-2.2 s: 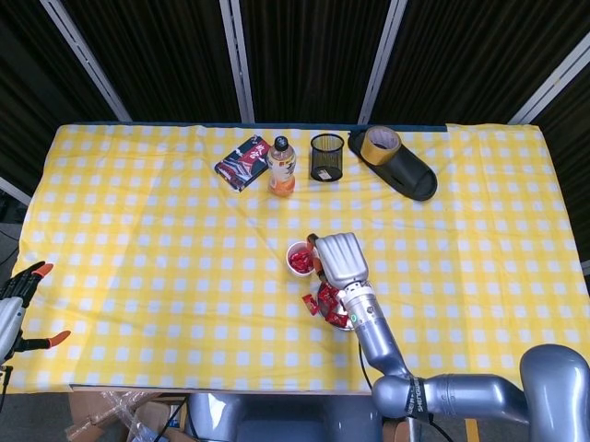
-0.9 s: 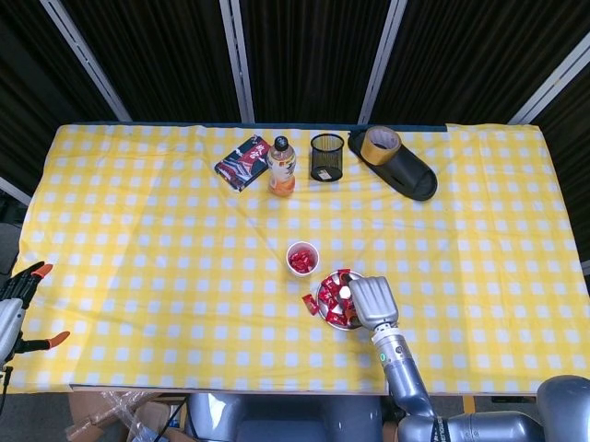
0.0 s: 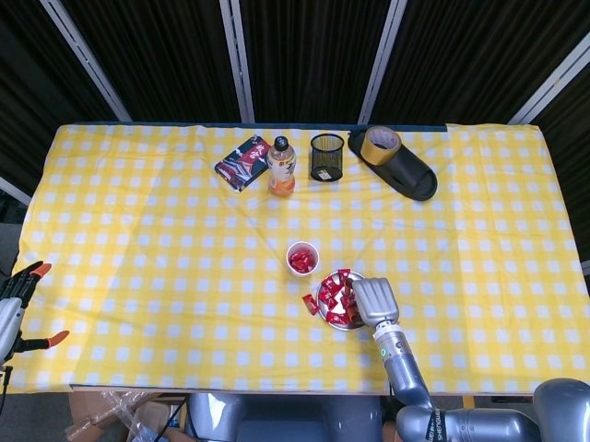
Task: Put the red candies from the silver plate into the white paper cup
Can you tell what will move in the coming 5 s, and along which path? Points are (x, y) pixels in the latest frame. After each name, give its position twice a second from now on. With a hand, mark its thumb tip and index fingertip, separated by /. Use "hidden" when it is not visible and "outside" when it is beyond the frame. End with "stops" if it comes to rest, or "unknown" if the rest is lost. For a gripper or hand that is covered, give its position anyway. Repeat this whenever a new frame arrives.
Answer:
red wrapped candy: (348, 300) (345, 296) (339, 287) (323, 270) (309, 257) (303, 260) stops
right robot hand: (349, 307)/(347, 294) (348, 301)/(346, 292) (344, 292)/(341, 281) (326, 275)/(323, 264) (311, 263)/(307, 252) (307, 271)/(302, 255) (323, 289)/(311, 264) (339, 306)/(329, 282) (353, 315)/(347, 292) (359, 317)/(355, 295) (359, 315)/(355, 295)

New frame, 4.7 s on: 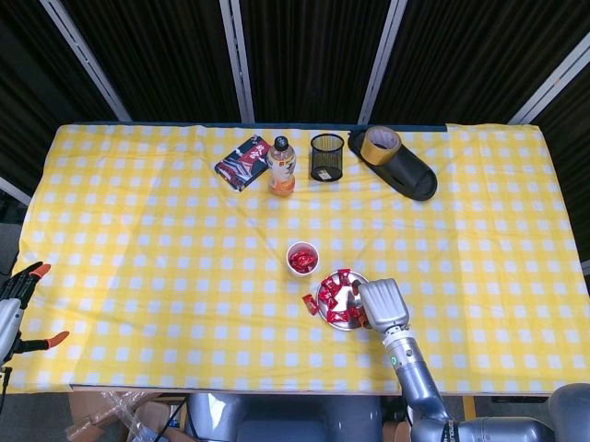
red wrapped candy: (356, 312) (356, 312) (356, 309) (353, 306) (342, 297) (323, 275) (311, 266) (308, 260) stops
right robot hand: (360, 316)/(355, 295) (359, 315)/(355, 296) (359, 313)/(356, 300) (356, 310)/(353, 300) (346, 303)/(343, 290) (327, 281)/(323, 267) (313, 272)/(311, 259) (310, 269)/(306, 254) (310, 270)/(302, 252) (307, 290)/(298, 267) (305, 313)/(285, 277)

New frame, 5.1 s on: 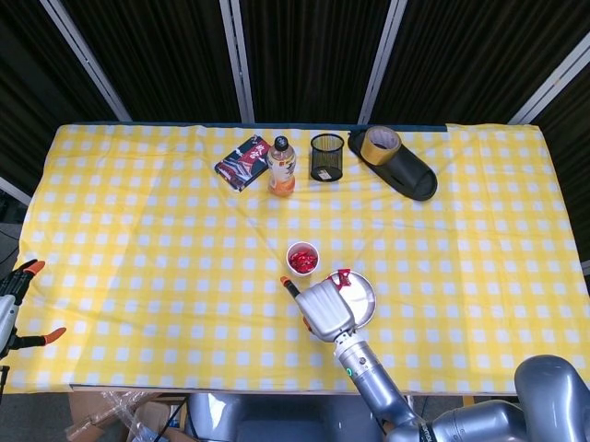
red wrapped candy: hidden hidden hidden (311, 307) (311, 309) (316, 304) (318, 283) (314, 266) (306, 258) (308, 260) (312, 261)
right robot hand: (305, 318)/(282, 278) (312, 317)/(296, 286) (313, 315)/(302, 295) (313, 314)/(305, 297) (313, 316)/(306, 301) (317, 310)/(312, 296) (320, 289)/(315, 274) (316, 274)/(310, 258) (310, 266)/(303, 251) (310, 265)/(298, 235) (331, 265)/(319, 235)

